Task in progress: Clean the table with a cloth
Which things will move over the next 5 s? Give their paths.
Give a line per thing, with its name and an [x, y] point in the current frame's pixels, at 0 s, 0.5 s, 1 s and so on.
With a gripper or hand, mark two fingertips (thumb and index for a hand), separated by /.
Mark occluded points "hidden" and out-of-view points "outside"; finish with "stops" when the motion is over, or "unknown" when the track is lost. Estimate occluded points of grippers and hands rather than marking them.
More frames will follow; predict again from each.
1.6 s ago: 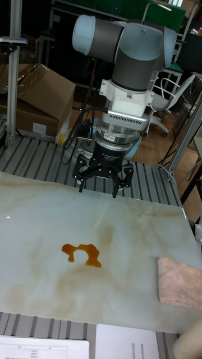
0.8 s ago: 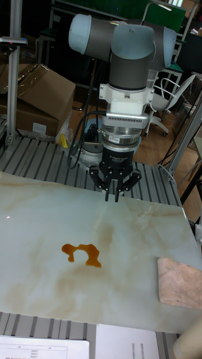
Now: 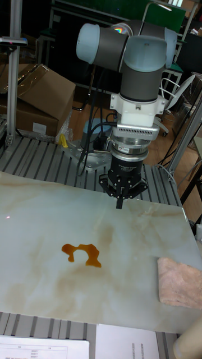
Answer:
pink cloth: [183, 283] [183, 283] [183, 283] [183, 283] [183, 283] [183, 283] [183, 283] [183, 283] [169, 281] [159, 278] [149, 271]
black robot gripper: [117, 208]/[120, 209] [123, 216]/[127, 216] [129, 223]/[134, 224] [136, 234]/[146, 235] [142, 249]/[163, 251] [150, 261]/[171, 263] [157, 273]/[178, 275] [160, 283]/[182, 286] [151, 285]/[162, 287] [144, 284]/[149, 285] [135, 274]/[140, 275]

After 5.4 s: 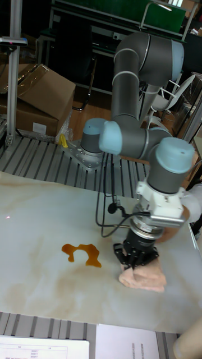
pink cloth: [142, 268] [132, 266] [125, 264] [115, 262] [119, 263] [122, 265] [118, 262] [107, 259] [99, 257] [79, 250] [59, 244]
black robot gripper: [127, 271]/[132, 272] [115, 265]/[120, 266] [107, 261]/[112, 262] [97, 260]/[102, 261] [101, 260]/[106, 261] [104, 260]/[109, 261] [99, 257]/[104, 258] [89, 255]/[94, 256] [82, 252]/[87, 253] [61, 247]/[66, 248] [41, 241]/[46, 242]
human hand: [147, 248]/[139, 248] [135, 252]/[128, 250] [127, 252]/[121, 250] [119, 250]/[113, 247] [125, 250]/[118, 248] [129, 250]/[122, 248] [130, 250]/[123, 248] [147, 251]/[141, 252] [159, 252]/[155, 256] outside outside

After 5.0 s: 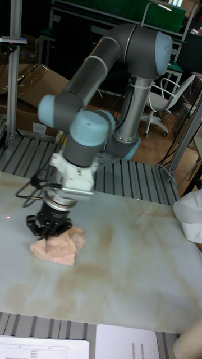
pink cloth: [59, 244] [61, 243] [64, 241] [68, 240] [72, 240] [77, 239] [70, 242] [61, 246] [53, 249] [57, 246] [61, 243]
black robot gripper: [41, 241]/[46, 242] [47, 241]/[52, 242] [55, 241]/[60, 242] [62, 241]/[67, 242] [67, 239]/[72, 240] [73, 238]/[78, 239] [63, 242]/[68, 242] [49, 248]/[55, 247] [38, 253]/[44, 251] [49, 247]/[64, 243] [60, 240]/[84, 235]

